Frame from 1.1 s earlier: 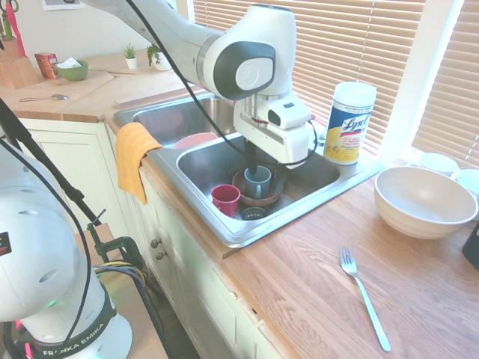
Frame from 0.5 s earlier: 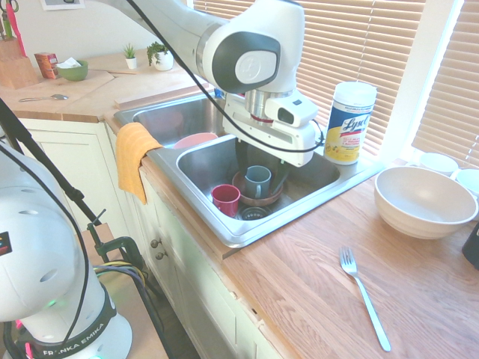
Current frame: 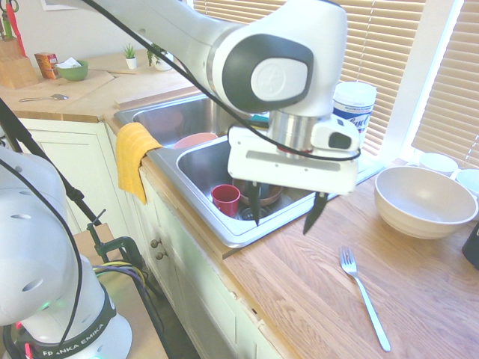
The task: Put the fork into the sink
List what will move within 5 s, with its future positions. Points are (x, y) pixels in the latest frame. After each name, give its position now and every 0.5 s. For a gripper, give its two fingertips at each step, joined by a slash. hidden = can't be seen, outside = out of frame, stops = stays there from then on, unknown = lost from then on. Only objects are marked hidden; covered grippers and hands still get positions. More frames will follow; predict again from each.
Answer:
silver fork: (365, 298) (369, 298) (372, 298) (372, 298) (370, 298) (359, 286) (345, 267) (302, 208) (263, 181) (263, 194) (263, 206)
gripper: (309, 230)/(265, 222) (345, 272)/(300, 265) (369, 282)/(323, 273) (374, 281)/(329, 272) (370, 281)/(344, 275) (359, 279)/(355, 278) (357, 260)/(357, 260) (305, 186)/(305, 186) (270, 177)/(270, 177) (267, 192)/(267, 192) (272, 206)/(272, 206)

